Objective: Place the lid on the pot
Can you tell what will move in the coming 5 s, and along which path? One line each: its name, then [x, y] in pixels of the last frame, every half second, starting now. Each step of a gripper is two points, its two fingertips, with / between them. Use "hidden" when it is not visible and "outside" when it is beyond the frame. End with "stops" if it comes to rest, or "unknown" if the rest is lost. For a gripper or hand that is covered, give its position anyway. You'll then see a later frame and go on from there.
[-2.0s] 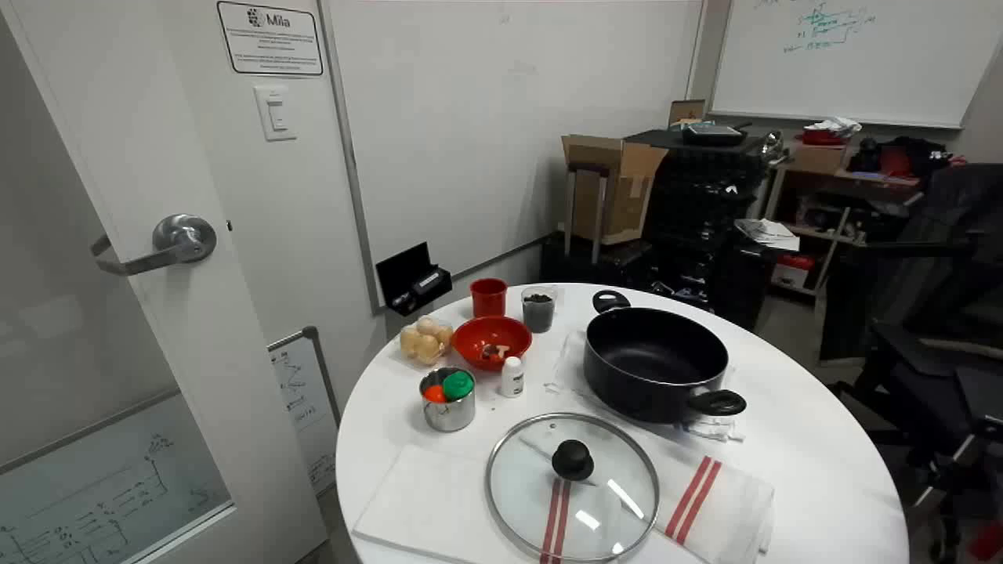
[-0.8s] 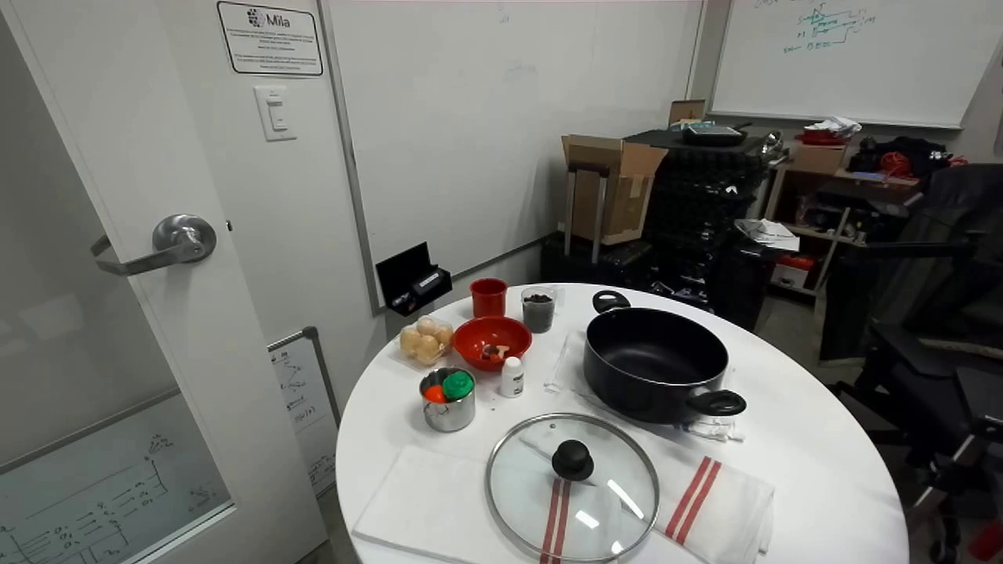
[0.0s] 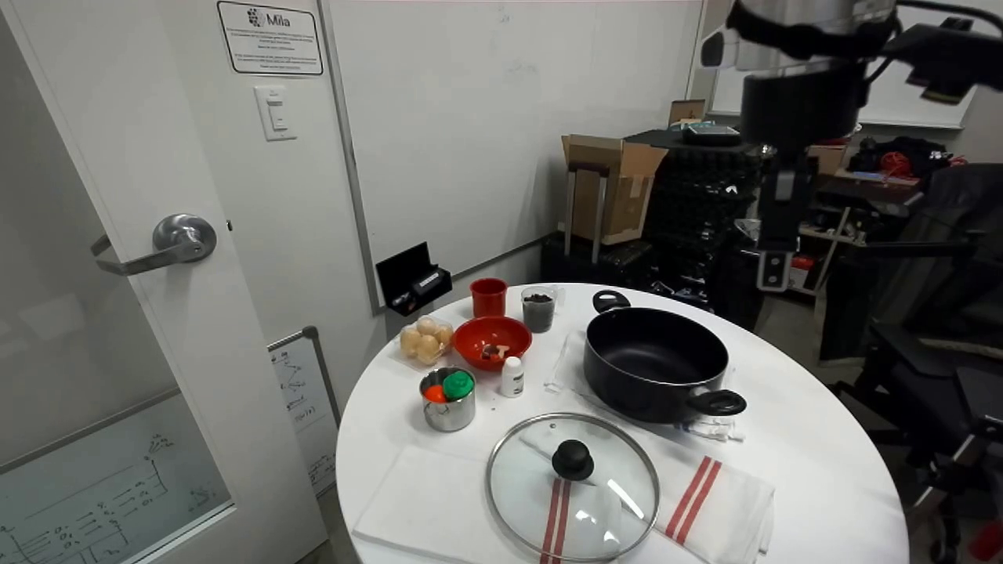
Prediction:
glass lid with black knob: [572, 486] [572, 486] [572, 486] [572, 486] [572, 486] [572, 486] [572, 486] [571, 482] [568, 465] [564, 442] [560, 418]
gripper: [778, 241]/[770, 283] [670, 313]/[665, 363] [620, 365]/[618, 414] [599, 399]/[602, 447] [582, 420]/[587, 468] [568, 429]/[573, 475] [565, 432]/[570, 478] [568, 436]/[572, 471] [565, 442]/[568, 466] [565, 421]/[568, 444] [556, 385]/[560, 408]

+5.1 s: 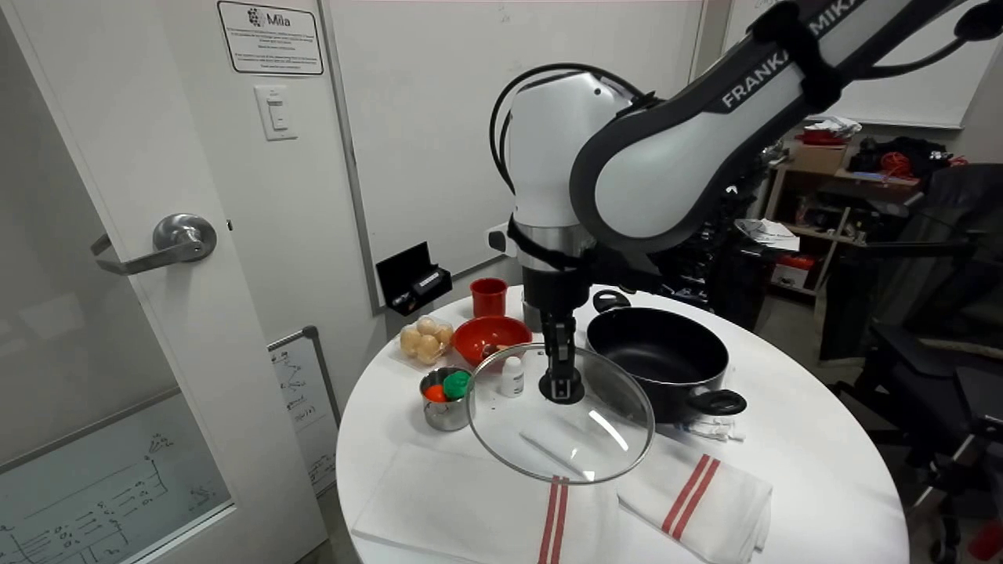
glass lid with black knob: [559, 412] [574, 357] [603, 334] [627, 330] [647, 328] [661, 329] [655, 335] stops
gripper: [555, 373]/[559, 395] [569, 318]/[568, 338] [603, 301]/[597, 316] [639, 298]/[627, 307] [663, 300]/[648, 307] [668, 303]/[651, 311] [662, 310]/[643, 316] [660, 316]/[641, 322] stops

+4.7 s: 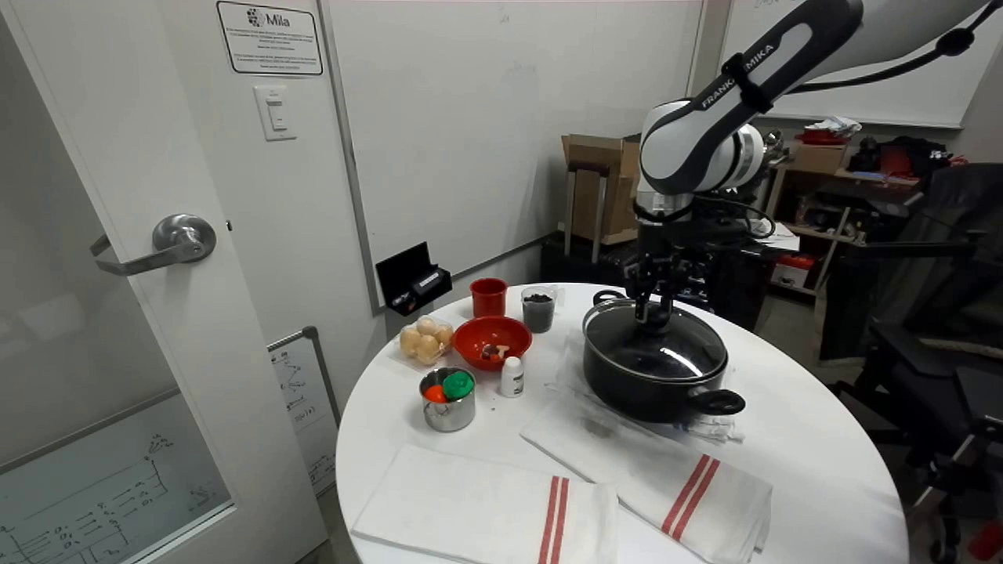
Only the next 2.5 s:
gripper: [665, 319]/[644, 323] [665, 320]/[645, 324] [669, 323]/[649, 327] [673, 323]/[649, 328] [684, 306]/[646, 314] unknown

